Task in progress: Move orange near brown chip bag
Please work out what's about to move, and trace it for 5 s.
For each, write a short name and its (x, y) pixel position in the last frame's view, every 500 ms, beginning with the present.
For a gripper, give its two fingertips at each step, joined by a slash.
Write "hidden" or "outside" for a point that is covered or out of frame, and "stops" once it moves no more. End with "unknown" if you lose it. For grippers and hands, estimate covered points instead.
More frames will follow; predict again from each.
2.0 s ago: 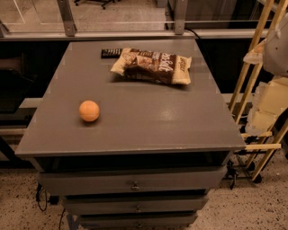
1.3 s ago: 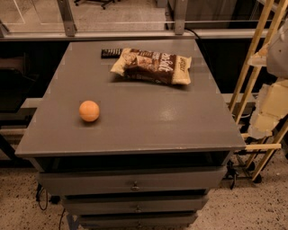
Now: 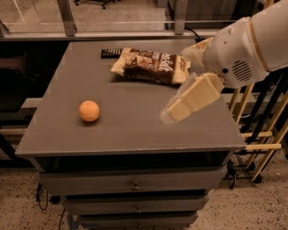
robot gripper: (164, 119)/(183, 53) (159, 123)/(180, 58) (143, 138)/(167, 77) (128, 148)/(154, 90) (117, 147)/(147, 92) (106, 145)/(140, 95) (95, 146)/(130, 97) (84, 145)/(120, 98) (75, 141)/(113, 95) (68, 138)/(105, 97) (69, 129)/(94, 102)

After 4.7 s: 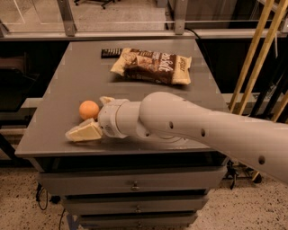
orange: (89, 111) (83, 112) (95, 105) (115, 94) (136, 84) (138, 83) (149, 81) (157, 80) (158, 81) stops
robot gripper: (67, 136)/(101, 98) (70, 125)/(91, 104) (85, 114)/(101, 99) (105, 103)/(122, 89) (125, 91)/(142, 79) (127, 90)/(144, 78) (137, 87)/(156, 77) (146, 86)/(165, 77) stops

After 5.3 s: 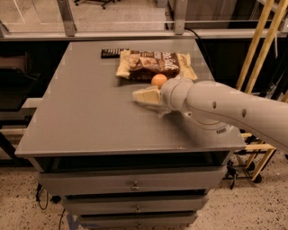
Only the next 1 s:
robot gripper: (134, 94)/(180, 75) (139, 92)/(192, 71) (153, 89)/(213, 66)

